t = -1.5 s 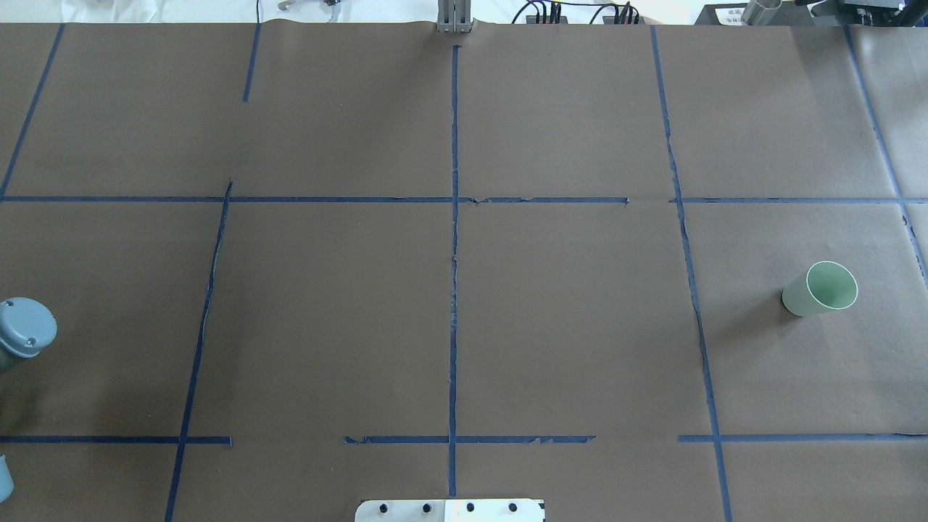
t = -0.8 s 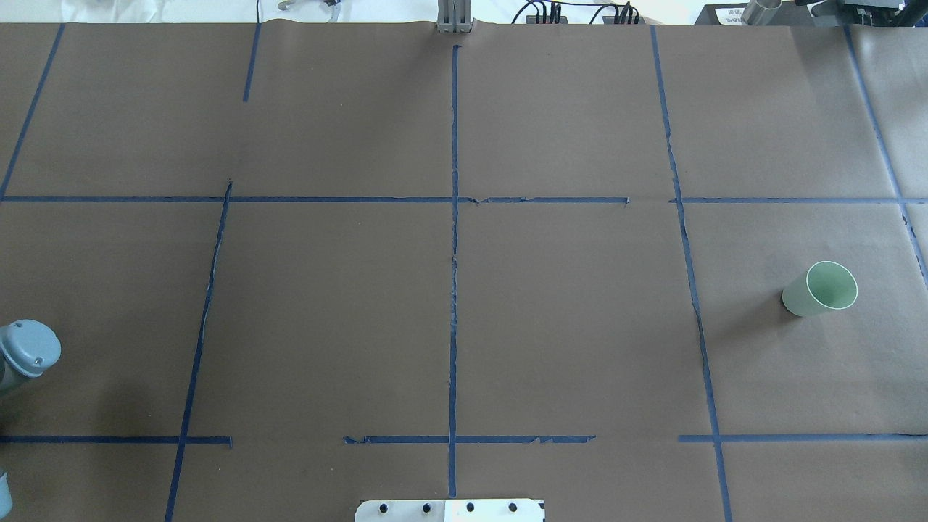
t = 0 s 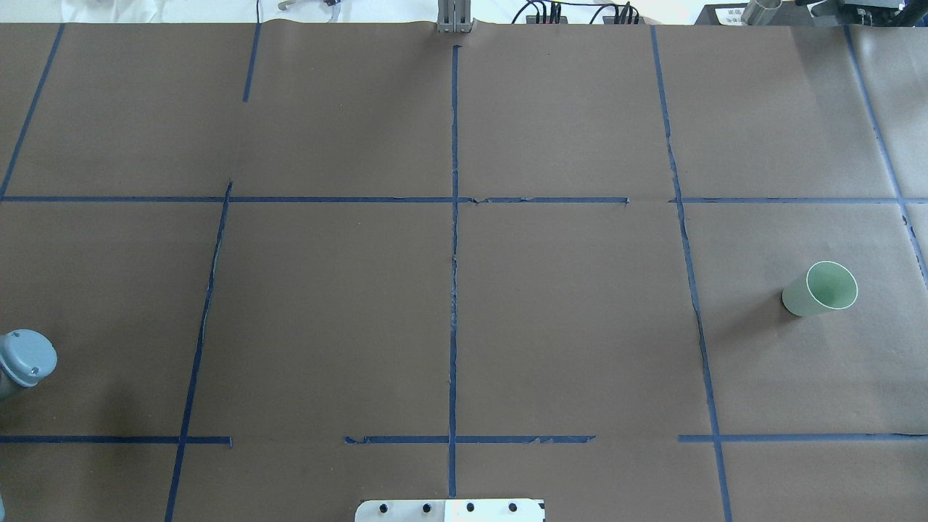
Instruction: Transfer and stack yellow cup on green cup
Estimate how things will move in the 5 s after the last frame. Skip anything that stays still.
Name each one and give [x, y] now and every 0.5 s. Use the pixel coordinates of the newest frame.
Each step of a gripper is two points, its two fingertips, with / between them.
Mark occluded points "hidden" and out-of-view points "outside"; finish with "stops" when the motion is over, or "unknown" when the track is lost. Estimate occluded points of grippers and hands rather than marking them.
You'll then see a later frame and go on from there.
yellow cup: hidden hidden hidden hidden [7, 180] [124, 131] [275, 123] [367, 149] [415, 186] [436, 214] [448, 232]
robot's left gripper: outside outside outside outside [14, 189]/[55, 164] [120, 137]/[167, 127] [265, 125]/[309, 131] [351, 145]/[387, 167] [399, 177]/[429, 208] [422, 207]/[450, 240] [432, 224]/[459, 258]
robot's right gripper: outside outside outside outside outside outside outside outside outside [842, 188]/[884, 174] [670, 179]/[718, 173]

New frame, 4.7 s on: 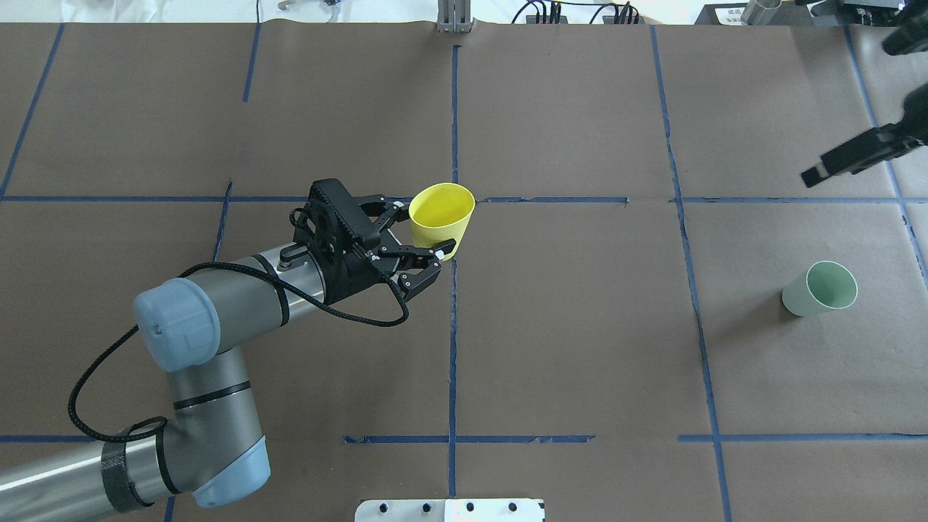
yellow cup: [441, 220] [451, 238] [459, 251] [462, 259] [465, 268] [468, 274] [468, 273] [468, 274] [467, 273] [467, 271] [478, 261]
robot's left gripper: [426, 213]/[453, 246] [435, 230]/[462, 264] [443, 241]/[469, 275] [445, 248]/[471, 282] [449, 255]/[473, 291] [452, 261]/[476, 298] [453, 261]/[477, 298] [453, 262]/[478, 299] [452, 261]/[478, 300] [444, 257]/[479, 307] [442, 258]/[480, 311]
robot's right gripper: [781, 177]/[824, 165] [624, 190]/[674, 187] [530, 229]/[587, 229] [489, 240]/[549, 242] [476, 254]/[536, 254] [478, 261]/[528, 261] [488, 265]/[512, 265] [490, 268]/[505, 268] [490, 269]/[494, 269] [490, 269]/[493, 269] [491, 260]/[493, 260]

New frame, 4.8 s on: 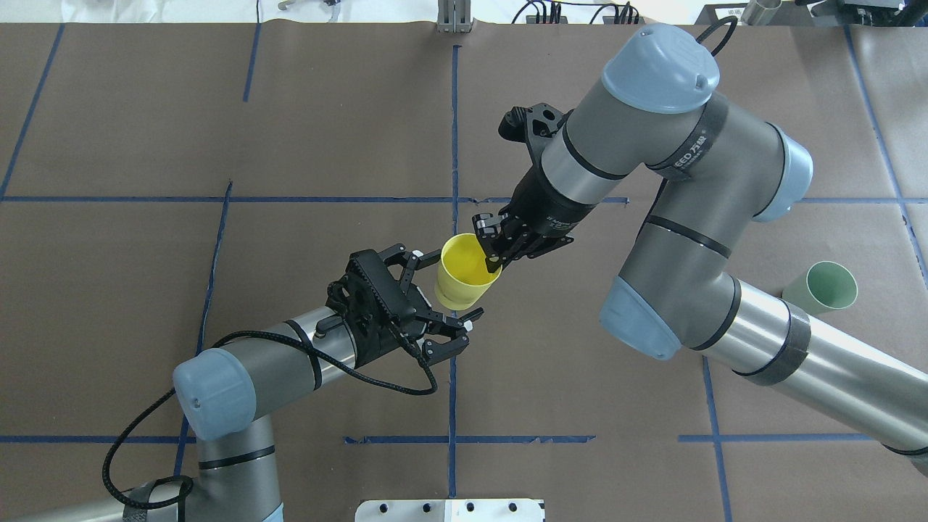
yellow cup: [467, 270] [501, 243] [536, 216] [570, 188] [657, 174] [747, 180] [793, 203] [857, 251] [861, 260] [861, 268] [849, 277]
robot's left gripper: [442, 258]/[480, 311] [442, 259]/[479, 311] [443, 260]/[480, 312] [445, 258]/[483, 311] [443, 242]/[484, 292] [409, 202]/[455, 243] [356, 171]/[406, 196] [287, 149]/[340, 160] [268, 139]/[322, 148] [256, 135]/[310, 143] [231, 123]/[286, 129]
robot's right gripper: [490, 266]/[493, 266] [492, 237]/[494, 238] [536, 200]/[539, 201] [593, 189]/[595, 189] [681, 176]/[683, 177] [787, 188]/[789, 189] [849, 223]/[852, 224] [885, 249]/[888, 249] [892, 259]/[895, 259] [891, 267]/[894, 267] [885, 271]/[888, 271]

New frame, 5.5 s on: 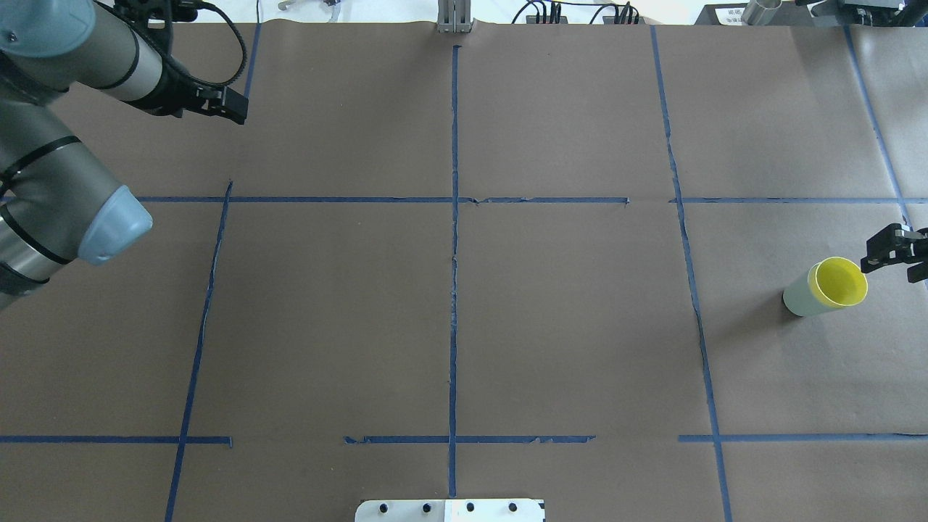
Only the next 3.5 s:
robot's left gripper: [189, 113]/[246, 119] [100, 92]/[161, 108] outside/[17, 113] outside outside outside stops
robot's right gripper: [868, 266]/[903, 273] [873, 230]/outside outside outside outside outside stops

